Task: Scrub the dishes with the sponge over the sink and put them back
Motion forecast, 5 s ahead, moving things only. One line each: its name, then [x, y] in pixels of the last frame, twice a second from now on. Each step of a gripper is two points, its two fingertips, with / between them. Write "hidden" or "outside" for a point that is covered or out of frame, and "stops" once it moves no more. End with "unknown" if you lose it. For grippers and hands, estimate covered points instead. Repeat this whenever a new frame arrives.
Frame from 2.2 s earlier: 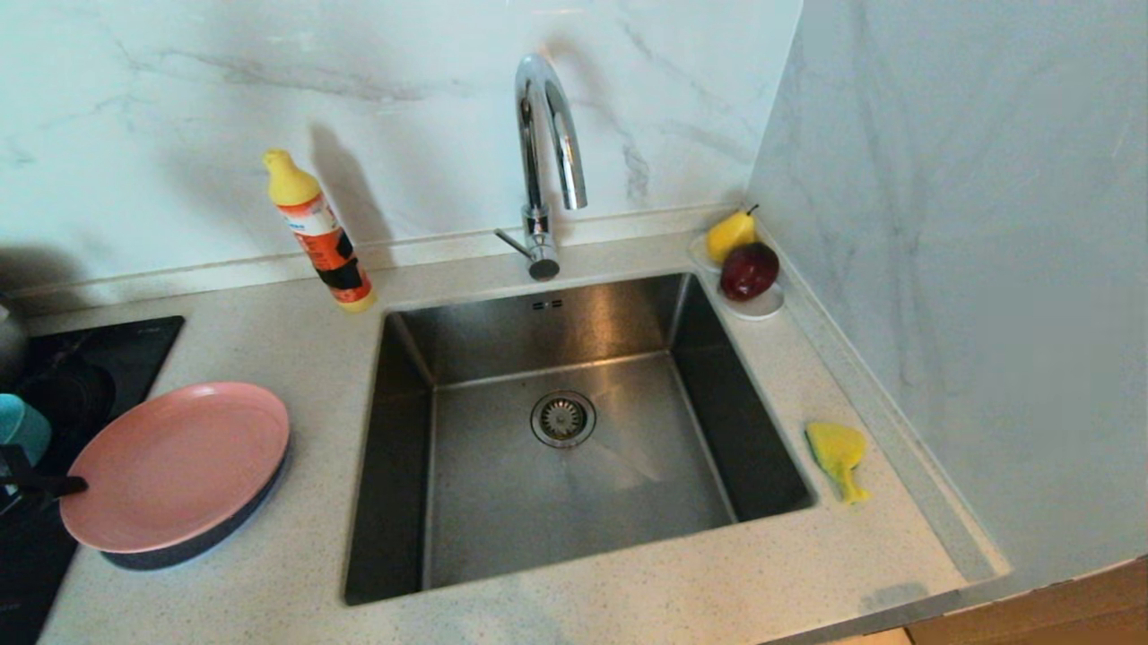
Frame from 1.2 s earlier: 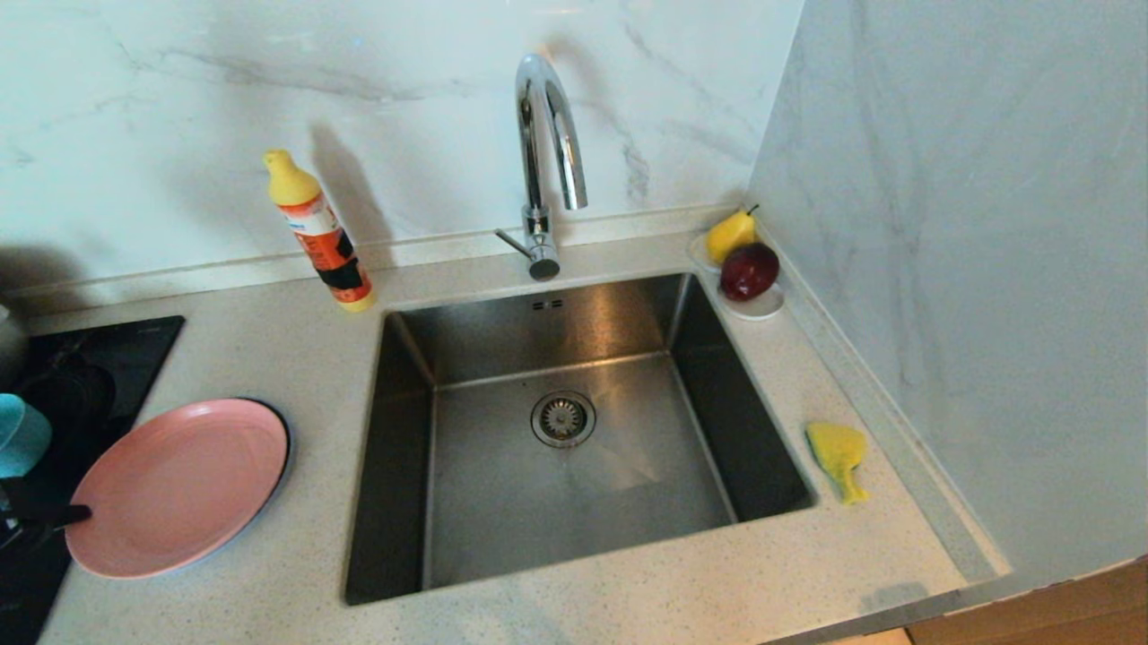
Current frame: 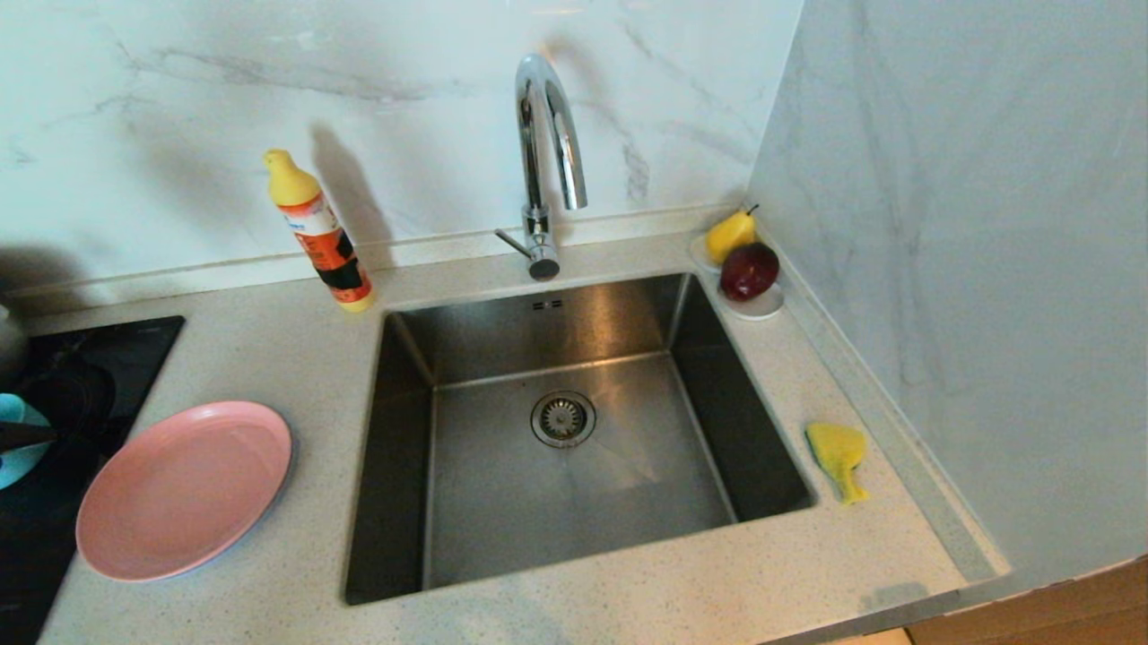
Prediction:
turquoise bowl: [4, 441] [4, 441] [4, 441] [4, 441] [4, 441] [4, 441] [2, 442] [0, 443] [0, 443] [18, 423] [89, 433]
robot's left gripper: outside/[44, 434] outside outside outside outside/[27, 431] outside/[42, 442] outside/[43, 457] [4, 466]/[7, 465] outside [50, 397]/[53, 396] [157, 418]/[159, 417]

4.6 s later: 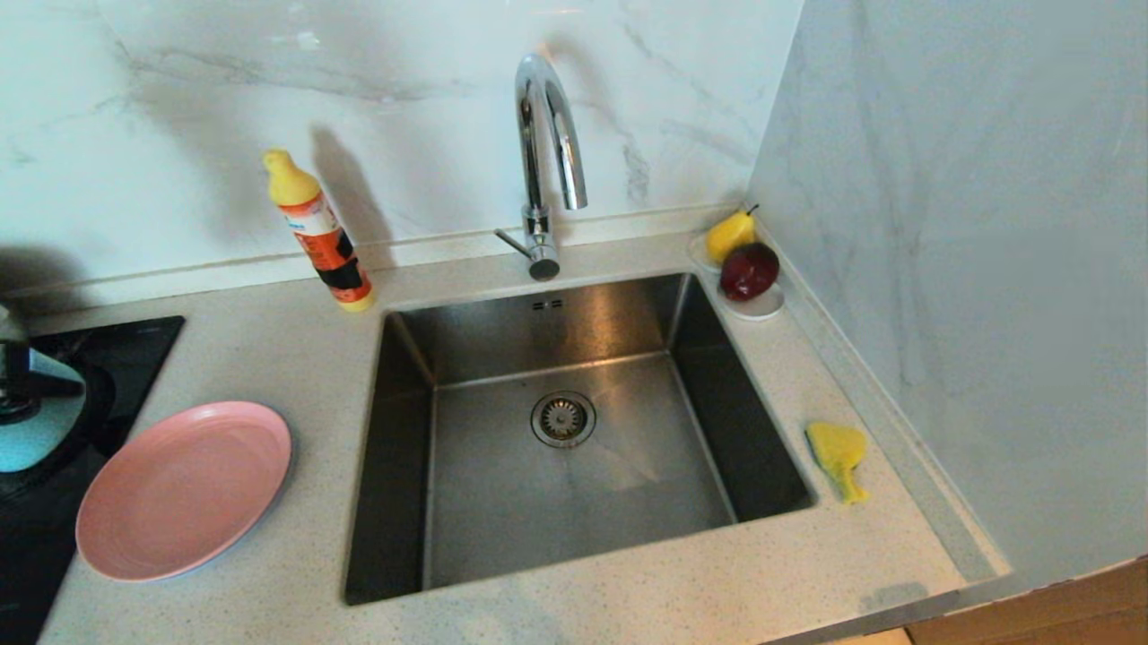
turquoise bowl: [23, 417] [105, 437] [147, 448] [157, 450] [161, 449] stops
robot's left gripper: [73, 392]/[76, 391] [174, 425]/[176, 425] [210, 439]/[213, 439] [217, 438]/[220, 438] [211, 440]/[231, 440] [179, 411]/[243, 405] [153, 345]/[205, 335] [118, 247]/[119, 247] [63, 297]/[64, 297] [17, 613]/[19, 614] outside

